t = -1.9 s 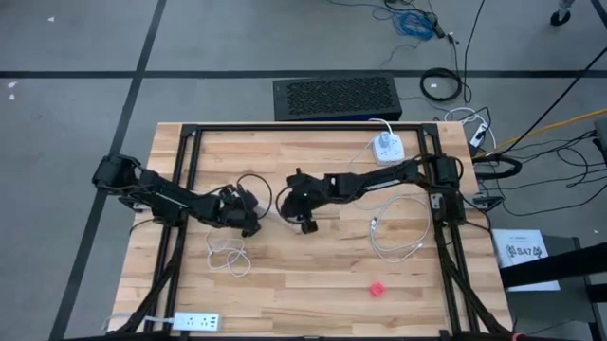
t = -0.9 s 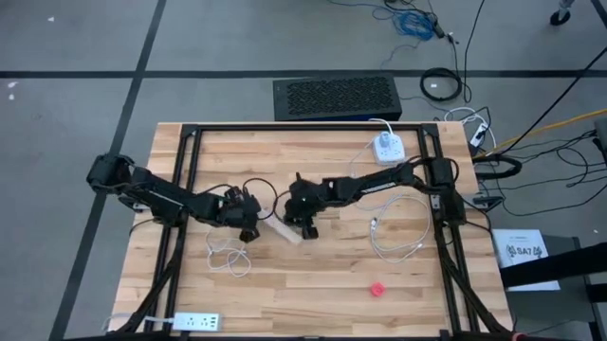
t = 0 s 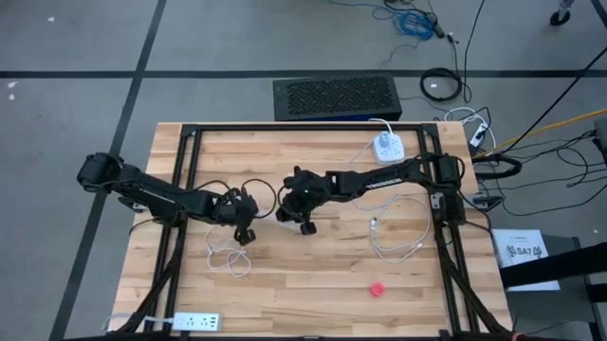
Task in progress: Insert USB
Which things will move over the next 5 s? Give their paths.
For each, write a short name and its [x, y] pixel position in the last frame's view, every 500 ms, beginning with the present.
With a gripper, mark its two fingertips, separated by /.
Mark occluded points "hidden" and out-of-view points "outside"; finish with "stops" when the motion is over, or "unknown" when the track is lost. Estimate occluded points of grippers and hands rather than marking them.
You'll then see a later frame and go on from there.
long white power strip: [279, 221] [280, 219] [281, 220] [269, 217] [247, 200] [234, 187] [241, 184] [268, 199] [286, 209] [291, 212] [291, 212]
robot's left gripper: [255, 216]/[255, 216] [255, 218]/[255, 218] [256, 221]/[256, 222] [260, 211]/[262, 220] [259, 203]/[260, 214] [238, 186]/[242, 196] [238, 181]/[243, 194] [270, 200]/[272, 211] [287, 208]/[288, 218] stops
robot's right gripper: [281, 219]/[279, 212] [283, 228]/[280, 221] [282, 220]/[280, 214] [287, 218]/[285, 212] [287, 218]/[285, 212] [290, 218]/[288, 212] [295, 216]/[293, 210] [317, 216]/[314, 210] [298, 208]/[297, 201] [290, 211]/[289, 205] [294, 213]/[293, 207]

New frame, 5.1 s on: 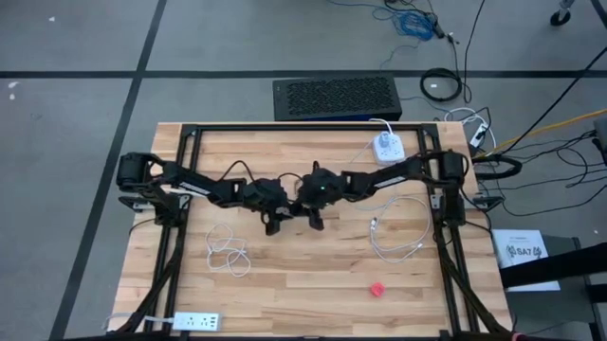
robot's right gripper: [294, 214]/[294, 208] [296, 217]/[296, 207] [300, 210]/[300, 200] [301, 217]/[300, 206] [300, 205]/[300, 200] [302, 194]/[302, 187] [297, 191]/[300, 180] [295, 192]/[297, 183] [294, 192]/[296, 180] [309, 192]/[310, 187] [333, 197]/[335, 189]

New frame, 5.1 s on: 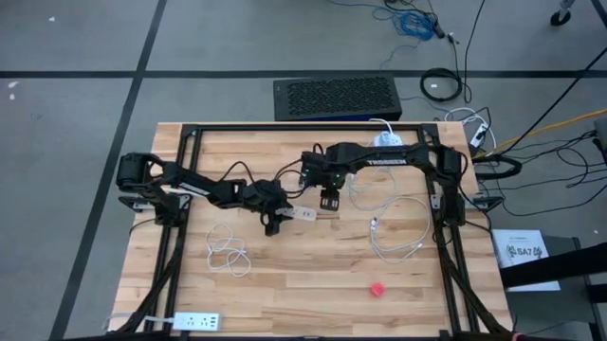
robot's right gripper: [328, 195]/[329, 187] [307, 183]/[311, 170] [300, 181]/[302, 168] [304, 180]/[306, 173] [307, 186]/[309, 178] [314, 181]/[319, 169] [317, 186]/[322, 175] [317, 187]/[319, 182] [292, 197]/[293, 191] [286, 208]/[288, 202] [287, 206]/[290, 200]

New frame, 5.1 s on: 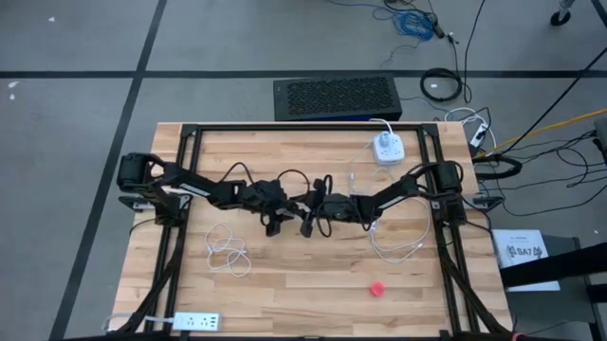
black USB charger: [291, 206] [294, 208] [295, 208] [295, 208] [296, 208] [296, 208] [296, 208] [298, 207] [300, 205] [307, 204] hidden
robot's left gripper: [290, 211]/[290, 221] [290, 211]/[290, 221] [290, 209]/[290, 219] [283, 202]/[284, 212] [275, 200]/[276, 211] [268, 199]/[269, 210] [270, 203]/[270, 211] [270, 207]/[270, 208] stops
robot's right gripper: [287, 205]/[289, 199] [290, 208]/[292, 202] [296, 211]/[298, 206] [297, 210]/[297, 210] [297, 210]/[297, 210] [297, 210]/[297, 210] [297, 210]/[297, 210] [297, 209]/[297, 209] [298, 203]/[298, 202] [305, 203]/[306, 196] [309, 209]/[309, 196]

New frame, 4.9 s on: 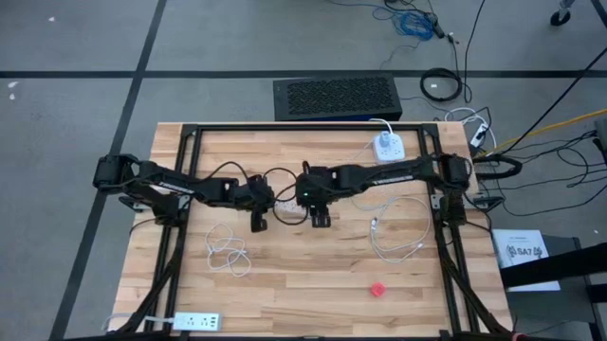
black USB charger: hidden hidden hidden [282, 200] [292, 196] [290, 197] [288, 198] [289, 199] [290, 200] [291, 199] [295, 198]
robot's right gripper: [309, 207]/[309, 195] [309, 211]/[308, 199] [295, 201]/[294, 195] [278, 204]/[280, 198] [292, 196]/[294, 191] [290, 199]/[293, 194] [289, 201]/[291, 196] [290, 205]/[292, 200] [293, 206]/[295, 201] [302, 202]/[302, 202] [303, 201]/[303, 201]

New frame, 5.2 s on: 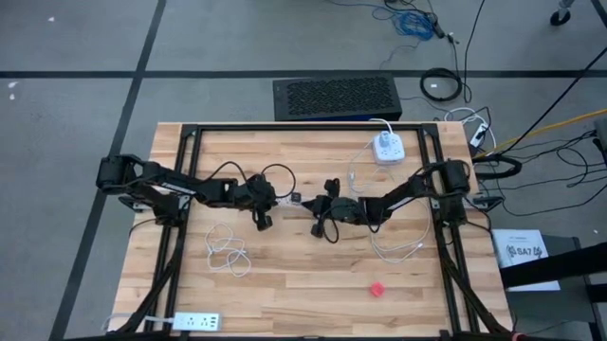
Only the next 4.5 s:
long white power strip: [291, 203] [291, 202] [291, 201] [291, 201] [292, 200] [292, 200] [287, 198] [276, 195] [266, 194] [261, 193]
black USB charger: [296, 197] [296, 196] [295, 196] [295, 195] [295, 195] [295, 194] [289, 193] [279, 190] hidden hidden
robot's left gripper: [276, 206]/[276, 206] [277, 205]/[277, 205] [277, 205]/[277, 205] [277, 204]/[277, 204] [279, 201]/[279, 201] [279, 199]/[279, 199] [281, 198]/[281, 198] [281, 198]/[281, 198] [281, 197]/[282, 198] [285, 197]/[285, 197]
robot's right gripper: [302, 203]/[302, 203] [293, 192]/[293, 192] [294, 191]/[294, 191] [295, 194]/[295, 194] [298, 194]/[298, 193] [351, 223]/[354, 217] [367, 243]/[372, 236] [372, 241]/[377, 234] [374, 241]/[379, 234] [362, 234]/[362, 233]

